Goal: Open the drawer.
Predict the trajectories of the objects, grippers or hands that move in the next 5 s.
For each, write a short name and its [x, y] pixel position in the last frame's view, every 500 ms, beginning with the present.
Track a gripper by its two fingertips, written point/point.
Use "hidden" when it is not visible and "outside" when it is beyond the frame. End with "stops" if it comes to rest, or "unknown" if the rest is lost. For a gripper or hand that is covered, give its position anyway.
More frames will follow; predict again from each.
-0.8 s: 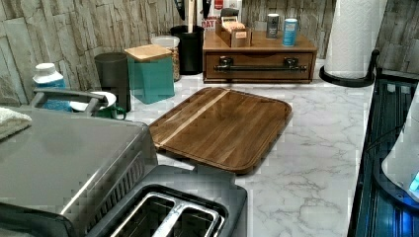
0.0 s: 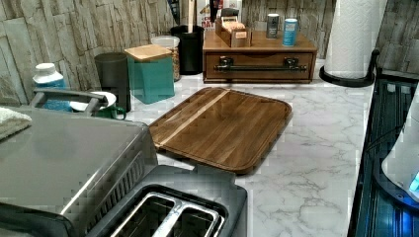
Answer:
black robot gripper: [178, 25]/[205, 20] [200, 47]/[226, 41] [226, 63]/[239, 54] [240, 64]/[244, 54] [249, 69]/[249, 59] [259, 78]/[255, 68] [263, 81]/[257, 70] [259, 75]/[253, 65] [255, 69]/[250, 59] [252, 65]/[247, 56] [252, 67]/[249, 59]

